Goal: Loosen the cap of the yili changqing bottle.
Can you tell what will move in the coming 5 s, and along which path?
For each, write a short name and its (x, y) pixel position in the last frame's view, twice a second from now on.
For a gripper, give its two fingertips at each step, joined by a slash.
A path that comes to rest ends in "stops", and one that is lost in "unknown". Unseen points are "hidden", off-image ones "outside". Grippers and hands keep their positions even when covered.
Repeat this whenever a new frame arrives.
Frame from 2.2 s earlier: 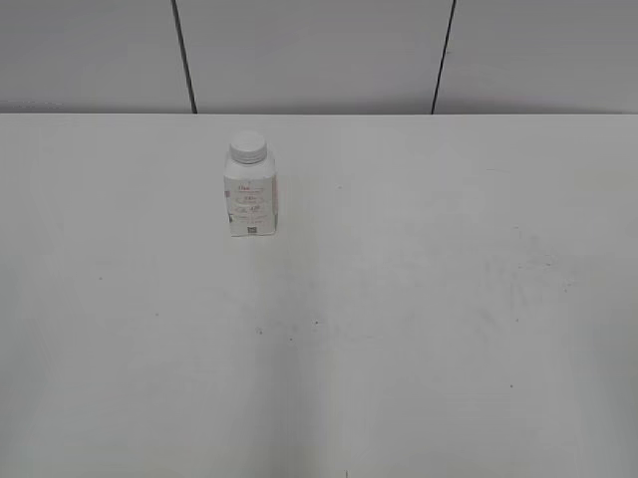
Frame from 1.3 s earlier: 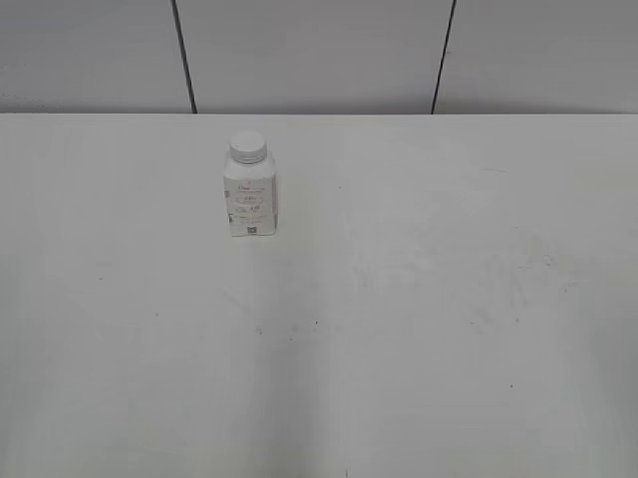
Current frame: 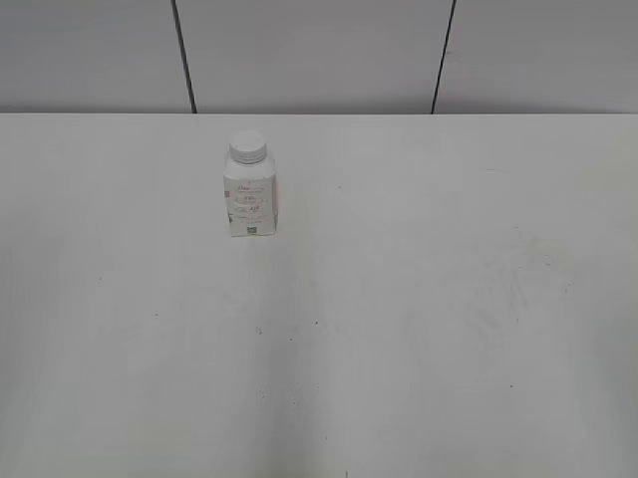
white plastic bottle: (250, 193) (250, 193) (250, 193) (250, 193) (250, 193) (250, 193) (250, 193) (250, 193) (250, 193) (252, 194) (267, 202)
white bottle cap: (248, 146) (248, 146) (248, 146) (248, 146) (248, 146) (248, 146) (248, 146) (248, 146) (248, 146) (249, 147) (265, 154)
robot's left gripper: outside outside (71, 170)/(101, 187) (179, 209)/(195, 233) (212, 172)/(230, 212) (218, 171)/(230, 205) (231, 175)/(239, 208) (255, 191)/(260, 220) (264, 187)/(270, 215) (266, 192)/(269, 209) (277, 200)/(281, 217)

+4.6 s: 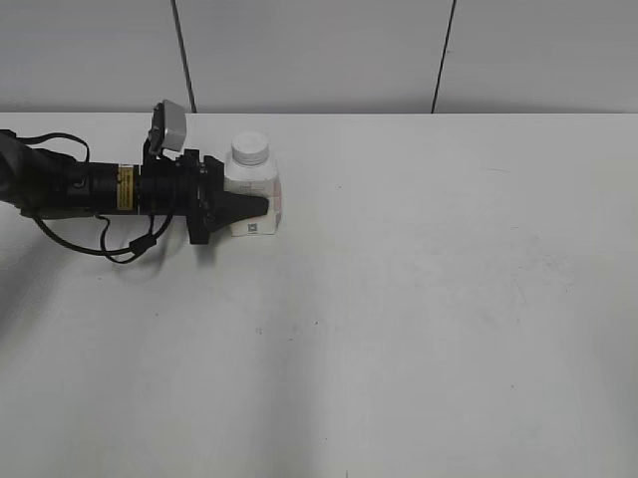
white plastic bottle: (253, 194) (272, 206) (321, 248) (338, 273) (335, 279) stops
white bottle cap: (250, 147) (271, 156) (324, 199) (341, 226) (338, 232) stops
robot's left gripper: (266, 192)/(270, 208) (284, 203)/(287, 221) (347, 251)/(350, 276) (349, 268)/(354, 294) (349, 272)/(354, 304) stops
robot's right gripper: outside outside outside outside outside outside outside outside outside outside (542, 146)/(599, 159)

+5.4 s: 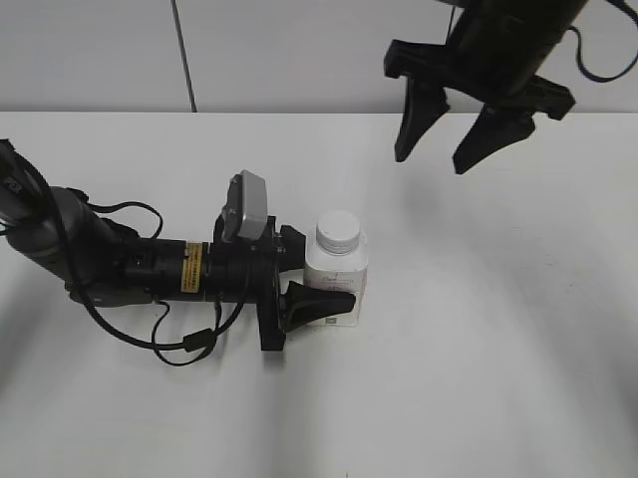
robot's right gripper: (404, 157)/(456, 168) (325, 197)/(376, 204) (310, 222)/(361, 227) (311, 228)/(362, 233) (310, 230)/(360, 235) (309, 230)/(359, 235) (312, 230)/(363, 234) (317, 230)/(361, 233) (318, 230)/(358, 232) (327, 239)/(347, 220) (348, 244)/(335, 216)

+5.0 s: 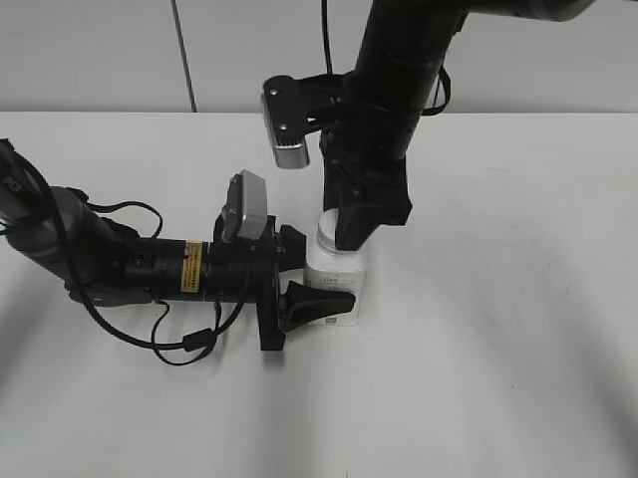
white bottle cap: (339, 229) (341, 229) (343, 225) (334, 207) (362, 176) (448, 175) (523, 214) (553, 250) (547, 265) stops
robot's left gripper: (349, 271)/(355, 303) (349, 275)/(354, 307) (349, 277)/(353, 309) (349, 280)/(353, 313) stops
robot's right gripper: (348, 244)/(335, 216) (355, 243)/(332, 217) (353, 234)/(328, 208) (342, 222)/(318, 193) (362, 183)/(358, 152) (423, 165)/(445, 150) (526, 227)/(556, 224) (538, 251)/(568, 247) (534, 268)/(564, 265) (526, 267)/(570, 266) (524, 208)/(571, 211)

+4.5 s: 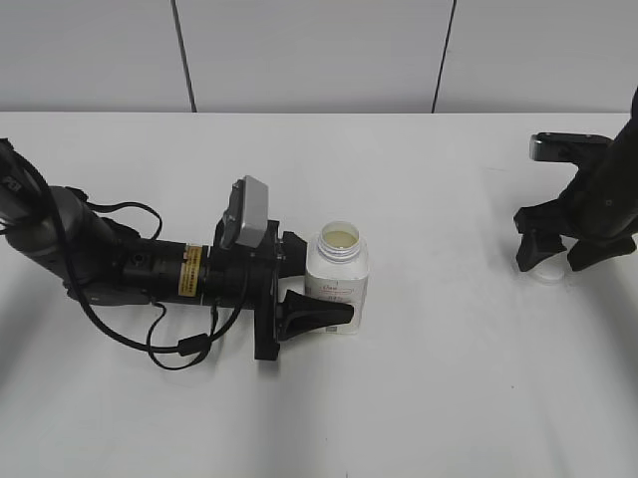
robot's left gripper: (350, 281)/(353, 314) (350, 277)/(354, 317) (350, 270)/(355, 311) (355, 249)/(357, 293) (360, 196)/(363, 242) (350, 116)/(361, 162) (240, 31)/(276, 65) (128, 90)/(179, 100) (94, 141)/(151, 141) (55, 197)/(116, 200) (49, 192)/(110, 196)
robot's right gripper: (525, 267)/(570, 266) (524, 205)/(572, 208) (533, 170)/(583, 174) (534, 168)/(584, 172) (534, 171)/(584, 175) (535, 174)/(585, 178) (541, 135)/(593, 141) (552, 140)/(603, 147) (559, 129)/(611, 136) (582, 159)/(636, 163) outside

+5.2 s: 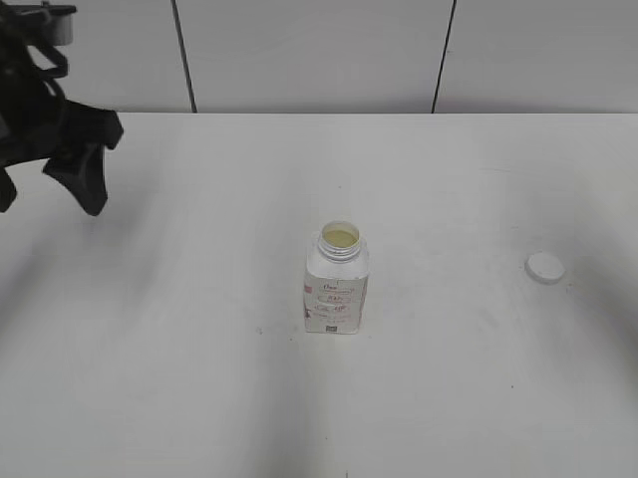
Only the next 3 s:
robot's left gripper: (25, 194)/(89, 197) outside outside stops

